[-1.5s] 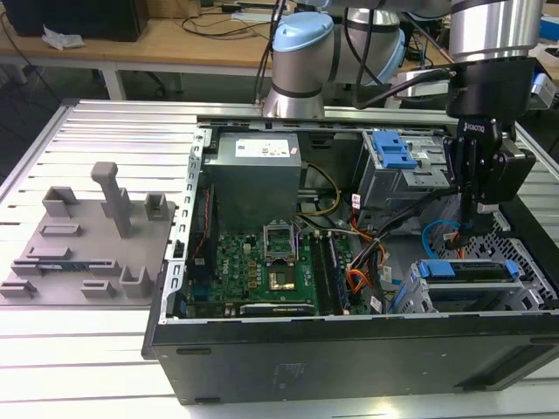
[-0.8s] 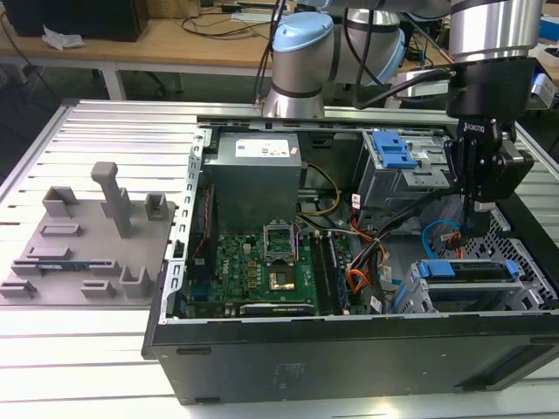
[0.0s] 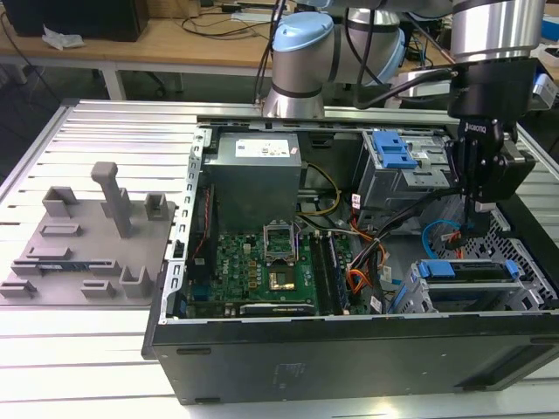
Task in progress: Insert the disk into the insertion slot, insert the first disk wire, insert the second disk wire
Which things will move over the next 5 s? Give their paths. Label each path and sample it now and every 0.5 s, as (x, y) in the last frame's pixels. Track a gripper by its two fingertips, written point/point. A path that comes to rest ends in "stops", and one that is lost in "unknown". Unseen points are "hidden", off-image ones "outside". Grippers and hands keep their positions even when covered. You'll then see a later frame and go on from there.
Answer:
gripper: (476, 227)/(479, 229) (480, 225)/(483, 227) (474, 224)/(477, 227) (475, 225)/(479, 228) (481, 231)/(484, 234) (478, 229)/(481, 232) (471, 221)/(473, 225) (474, 218)/(477, 222) (482, 229)/(485, 233) (494, 243)/(497, 247) (498, 246)/(501, 250)

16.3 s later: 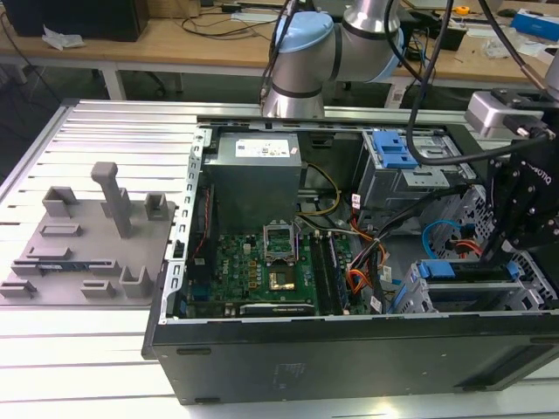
gripper: (496, 255)/(499, 260) (495, 255)/(498, 259) (495, 254)/(498, 259) (495, 254)/(498, 258) (494, 255)/(497, 259) (492, 257)/(495, 262) (491, 259)/(494, 263) (488, 256)/(494, 266) (493, 238)/(509, 259) (499, 229)/(516, 251) (499, 229)/(516, 251)

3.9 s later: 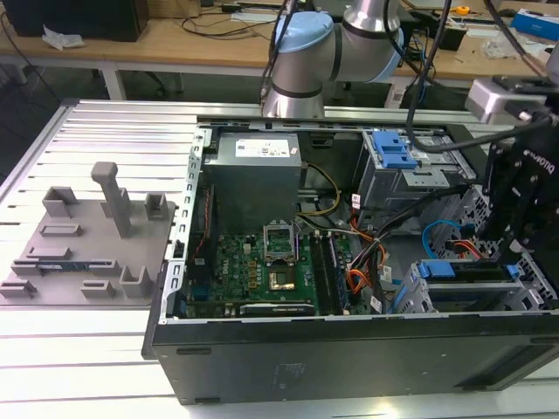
gripper: (491, 240)/(507, 262) (499, 230)/(515, 251) (499, 229)/(516, 251) (499, 229)/(516, 251) (499, 229)/(516, 251) (499, 229)/(516, 251) (495, 223)/(512, 243) (488, 217)/(505, 235) (480, 219)/(498, 236) (477, 219)/(496, 236) (473, 220)/(492, 237)

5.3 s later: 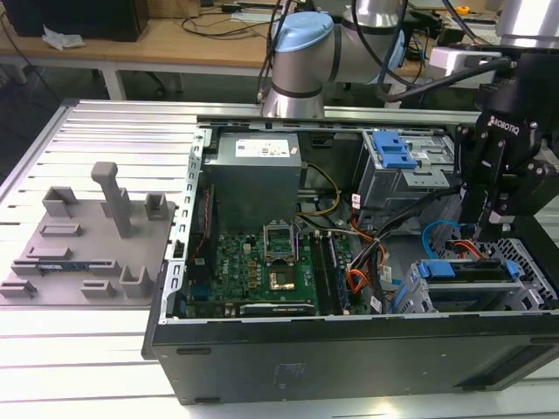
gripper: (469, 223)/(487, 239) (468, 226)/(487, 242) (470, 227)/(489, 243) (470, 231)/(481, 239) (465, 228)/(475, 236) (465, 229)/(474, 237) (464, 230)/(474, 238) (465, 230)/(473, 238) (467, 233)/(471, 235) stops

